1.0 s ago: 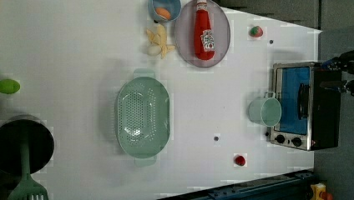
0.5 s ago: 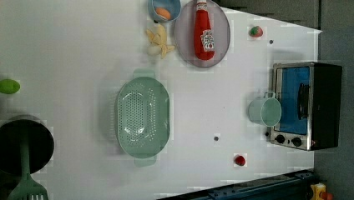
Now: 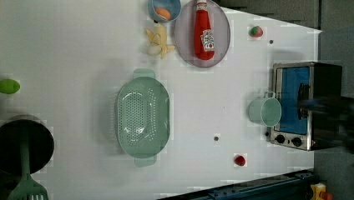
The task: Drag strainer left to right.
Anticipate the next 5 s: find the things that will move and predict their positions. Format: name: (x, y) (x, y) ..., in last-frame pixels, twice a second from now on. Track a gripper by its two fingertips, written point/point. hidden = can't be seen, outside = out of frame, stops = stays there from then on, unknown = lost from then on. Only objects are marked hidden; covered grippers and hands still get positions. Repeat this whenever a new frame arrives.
green oval strainer: (143, 117) (143, 117) (143, 117) (145, 118) (149, 119) (146, 119) (168, 114) (189, 109) (206, 107) (221, 106) (234, 106)
black two-finger gripper: (297, 105)/(310, 139) (169, 132)/(190, 158) (152, 118)/(162, 148) (145, 110)/(150, 137) (149, 109)/(153, 136) (154, 104)/(158, 130) (174, 101)/(175, 125) (193, 98)/(194, 121) (210, 95)/(211, 118) (223, 95)/(225, 117) (235, 96)/(237, 117)

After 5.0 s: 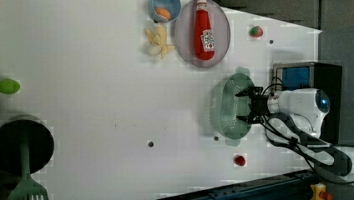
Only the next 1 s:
black two-finger gripper: (235, 96)/(236, 117) (244, 98)/(250, 121) (292, 96)/(300, 122)

